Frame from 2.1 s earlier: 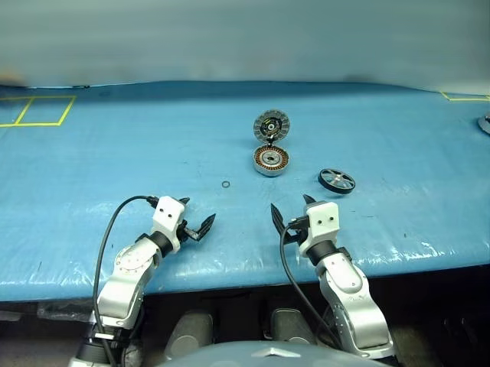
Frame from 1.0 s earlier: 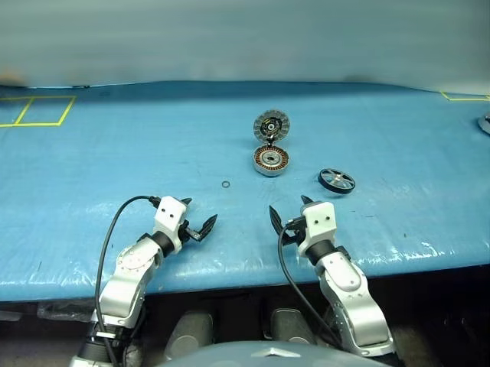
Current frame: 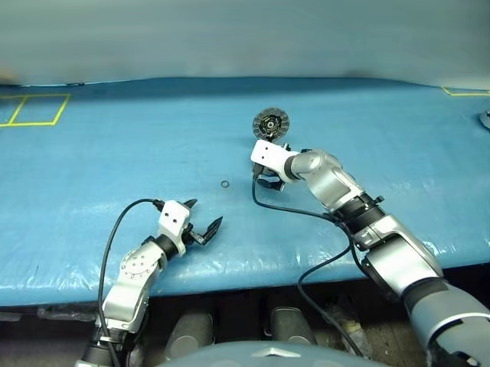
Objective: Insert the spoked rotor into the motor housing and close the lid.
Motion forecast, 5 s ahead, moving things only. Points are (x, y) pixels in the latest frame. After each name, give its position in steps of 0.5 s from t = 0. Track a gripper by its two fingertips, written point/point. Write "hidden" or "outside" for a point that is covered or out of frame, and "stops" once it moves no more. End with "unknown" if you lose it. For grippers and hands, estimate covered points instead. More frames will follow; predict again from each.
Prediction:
motor housing with hinged lid: (271, 145) (271, 145) (266, 158) (257, 182) (245, 193) (240, 196) (240, 196) (240, 196) (239, 196) (236, 196) (240, 195)
small dark ring washer: (225, 184) (224, 184) (223, 186) (221, 188) (218, 188) (221, 187) (221, 186) (221, 186) (217, 189) (206, 202) (238, 201)
left gripper: (198, 200)/(224, 216) (202, 203)/(227, 221) (204, 203)/(229, 221) (203, 204)/(228, 223) (203, 205)/(228, 224) (198, 200)/(222, 219) (184, 174)/(207, 192) (211, 169)/(227, 186) (216, 185)/(221, 191) (204, 197)/(209, 205) (236, 196)/(239, 205)
right gripper: (256, 180)/(279, 148) (260, 180)/(276, 152) (256, 183)/(269, 161) (244, 208)/(257, 184) (230, 217)/(246, 193) (227, 217)/(252, 195) (258, 232)/(282, 218) (256, 229)/(282, 216) (258, 224)/(284, 212) (257, 225)/(284, 213) (255, 232)/(281, 217)

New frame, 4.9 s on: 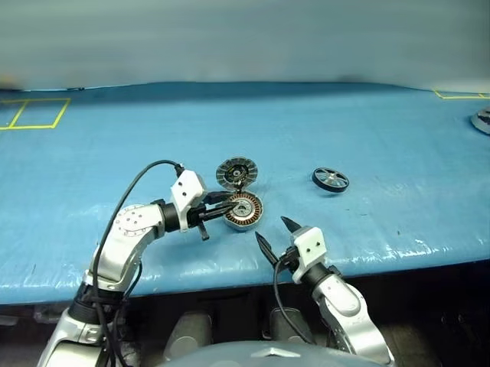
small dark ring washer: (236, 200) (245, 206) (244, 208) (243, 208) (243, 208) (243, 208) hidden hidden hidden (243, 208) hidden
left gripper: (234, 194)/(237, 204) (243, 201)/(248, 209) (241, 192)/(258, 217) (232, 201)/(237, 208) (220, 215)/(222, 218) (219, 222)/(220, 224) (222, 222)/(224, 224) (224, 223)/(225, 225) stops
right gripper: (255, 231)/(280, 216) (256, 234)/(282, 219) (256, 233)/(282, 219) (268, 212)/(281, 206) (261, 195)/(266, 193) (243, 202)/(247, 199) (241, 206)/(244, 202) (241, 209)/(245, 205) (242, 205)/(245, 201) (243, 198)/(247, 194) (242, 206)/(246, 203)

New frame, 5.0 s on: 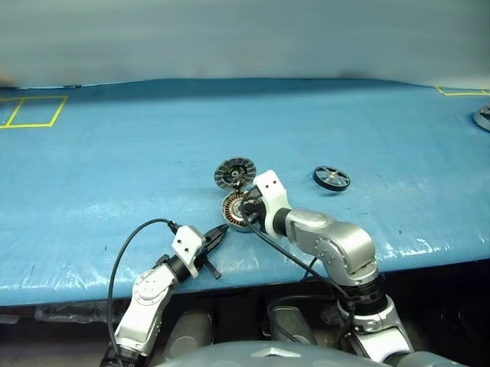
spoked rotor: (332, 179) (331, 179) (334, 180) (338, 180) (335, 180) (335, 180) (332, 187) (334, 186) (318, 197) (299, 179) (307, 179)
right gripper: (242, 206)/(246, 203) (238, 208)/(242, 204) (255, 196)/(258, 192) (274, 180)/(278, 177) (330, 183)/(342, 173) (325, 183)/(341, 174) (315, 195)/(336, 183) (319, 188)/(334, 181) (297, 203)/(313, 195) (288, 199)/(302, 187) (294, 191)/(307, 182)

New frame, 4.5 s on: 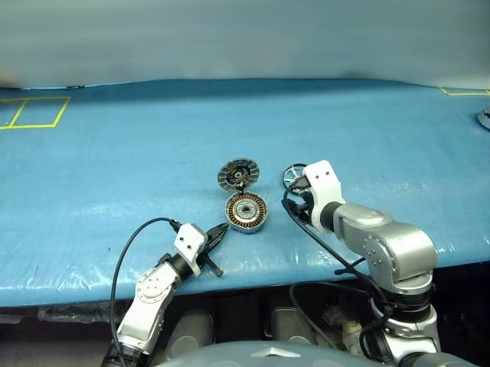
spoked rotor: (299, 179) (307, 179) (314, 179) (297, 156) (266, 117) (232, 122) (223, 131) (214, 140) (214, 146) (216, 145) (208, 143)
left gripper: (228, 222)/(230, 225) (227, 221)/(229, 224) (227, 220)/(228, 223) (222, 216)/(224, 219) (234, 185)/(239, 191) (210, 160)/(224, 164) (202, 153)/(221, 163) (194, 147)/(218, 162) (199, 148)/(214, 159) (200, 150)/(209, 158) (189, 147)/(196, 155)
right gripper: (288, 199)/(302, 187) (294, 191)/(307, 182) (300, 184)/(311, 176) (286, 158)/(292, 153) (264, 107)/(269, 100) (234, 108)/(238, 100) (225, 117)/(229, 110) (217, 127)/(220, 119) (215, 133)/(218, 126) (225, 131)/(229, 123) (237, 148)/(241, 138)

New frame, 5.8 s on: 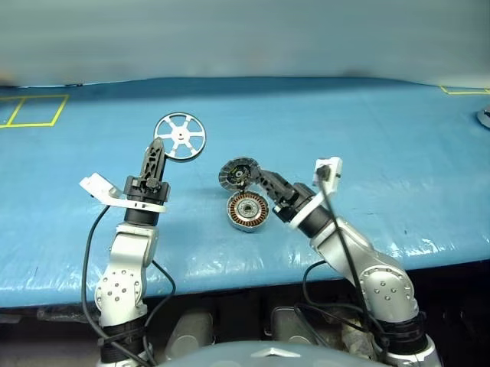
spoked rotor: (180, 137) (190, 174) (204, 197) (203, 197) (202, 197) (202, 197) (200, 198) (199, 199) (201, 200) (203, 196) (205, 193)
left gripper: (158, 138)/(162, 144) (173, 172)/(176, 177) (191, 190)/(196, 195) (197, 186)/(210, 193) (204, 182)/(224, 191) (202, 188)/(217, 198) (199, 191)/(211, 201) (196, 193)/(209, 204) (198, 192)/(215, 208) (198, 188)/(219, 206) (194, 182)/(217, 193)
right gripper: (253, 175)/(258, 169) (257, 201)/(270, 193) (262, 219)/(275, 208) (261, 220)/(274, 209) stops

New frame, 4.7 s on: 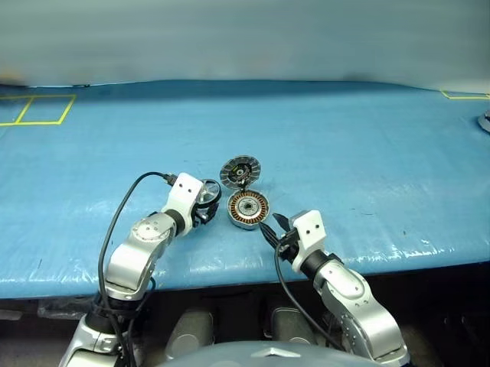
left gripper: (198, 186)/(218, 203) (192, 179)/(216, 186) (201, 178)/(218, 193) (201, 178)/(216, 196) (202, 181)/(215, 200) (197, 177)/(210, 197) (197, 165)/(209, 187) (199, 168)/(209, 189) (201, 173)/(208, 193) (199, 179)/(205, 200) (198, 185)/(202, 201)

